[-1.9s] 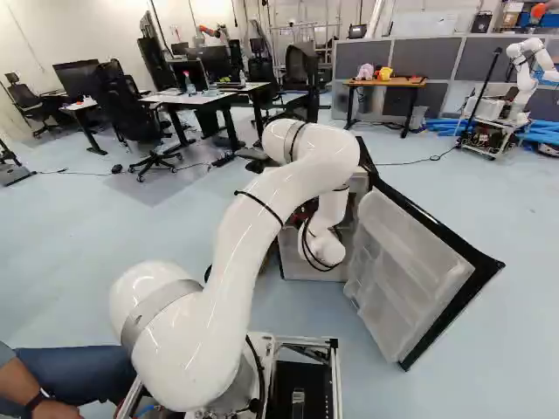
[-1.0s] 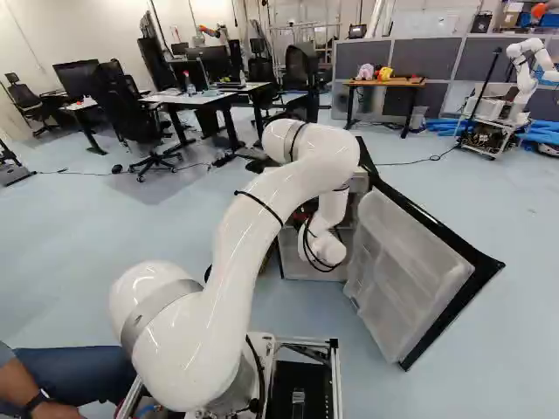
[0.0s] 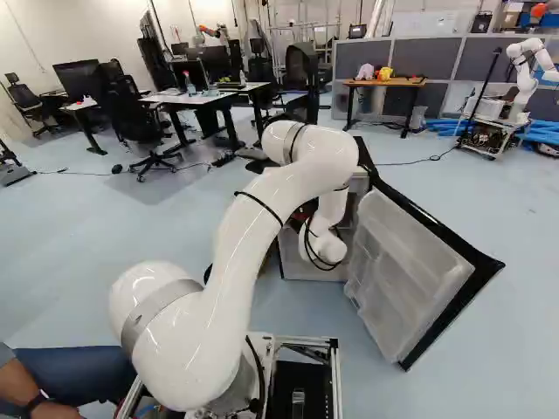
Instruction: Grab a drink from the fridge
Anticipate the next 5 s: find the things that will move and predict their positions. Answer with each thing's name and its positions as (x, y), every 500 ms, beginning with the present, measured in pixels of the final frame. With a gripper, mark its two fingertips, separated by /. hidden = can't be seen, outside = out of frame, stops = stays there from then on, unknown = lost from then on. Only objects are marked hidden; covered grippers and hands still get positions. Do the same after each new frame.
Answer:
black gripper with orange tips: (296, 216)/(335, 217) (299, 215)/(337, 216) (300, 215)/(338, 216) (301, 215)/(339, 216) (301, 214)/(339, 215) (302, 213)/(338, 214) (302, 212)/(337, 213) (304, 210)/(334, 211) (310, 210)/(326, 211) stops

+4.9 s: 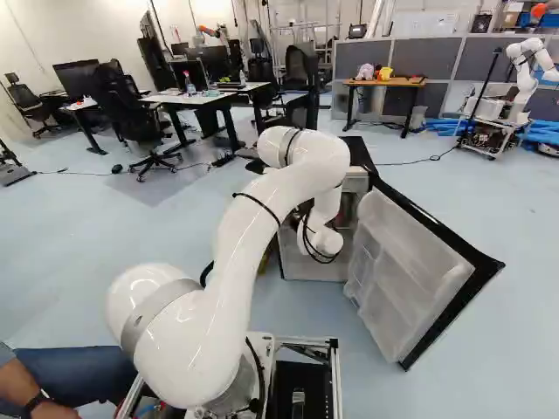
black gripper with orange tips: (312, 212)/(326, 213) (312, 213)/(327, 214) (313, 214)/(328, 215) (313, 215)/(328, 216) (313, 213)/(328, 214) (313, 210)/(328, 211) (312, 207)/(328, 208) (311, 203)/(328, 203) (310, 199)/(327, 199) (309, 195)/(326, 195) (308, 190)/(325, 191)

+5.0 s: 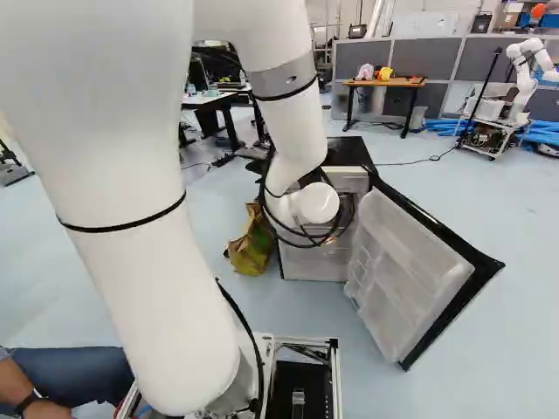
black gripper with orange tips: (308, 190)/(325, 191) (307, 186)/(323, 187) (307, 179)/(325, 180) (311, 168)/(329, 170) (315, 158)/(333, 160) (319, 148)/(337, 150) (319, 145)/(336, 149) stops

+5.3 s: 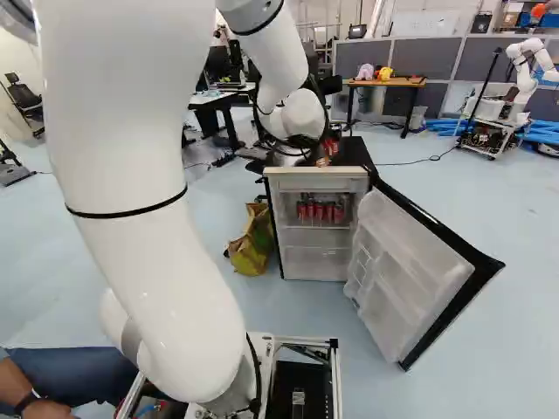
red soda can: (330, 143) (328, 143) (325, 141) (323, 140) (321, 140) (320, 142) (322, 147) (324, 152) stops
black gripper with orange tips: (323, 144)/(338, 145) (322, 143)/(338, 144) (319, 141)/(334, 142) (316, 141)/(331, 141) (315, 141)/(329, 141) (314, 142)/(328, 142) (316, 146)/(330, 147) (317, 150)/(332, 150) (318, 151)/(333, 152) (316, 151)/(334, 152) (306, 150)/(339, 152)

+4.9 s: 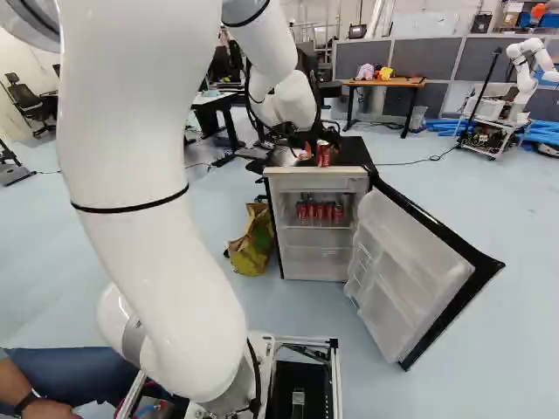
black gripper with orange tips: (307, 150)/(339, 152) (303, 151)/(340, 153) (299, 152)/(340, 155) (298, 151)/(340, 154) (307, 153)/(351, 157) (323, 158)/(372, 165) (339, 164)/(388, 173) (356, 169)/(405, 182) (372, 175)/(422, 193) (388, 181)/(438, 204) (402, 188)/(453, 214)

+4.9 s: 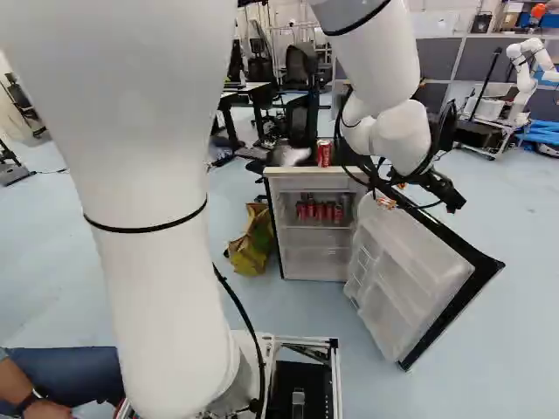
black fridge door with white lining: (413, 270) (413, 270) (413, 270) (413, 270) (407, 271) (397, 274) (386, 276) (367, 275) (348, 269) (334, 264) (328, 261)
black gripper with orange tips: (400, 186)/(451, 212) (408, 191)/(458, 217) (412, 192)/(460, 216) (416, 196)/(463, 219) (415, 205)/(461, 229) (411, 217)/(456, 242) (406, 229)/(450, 255) (395, 238)/(441, 262) (381, 243)/(426, 268) (365, 248)/(409, 274) (355, 250)/(400, 276)

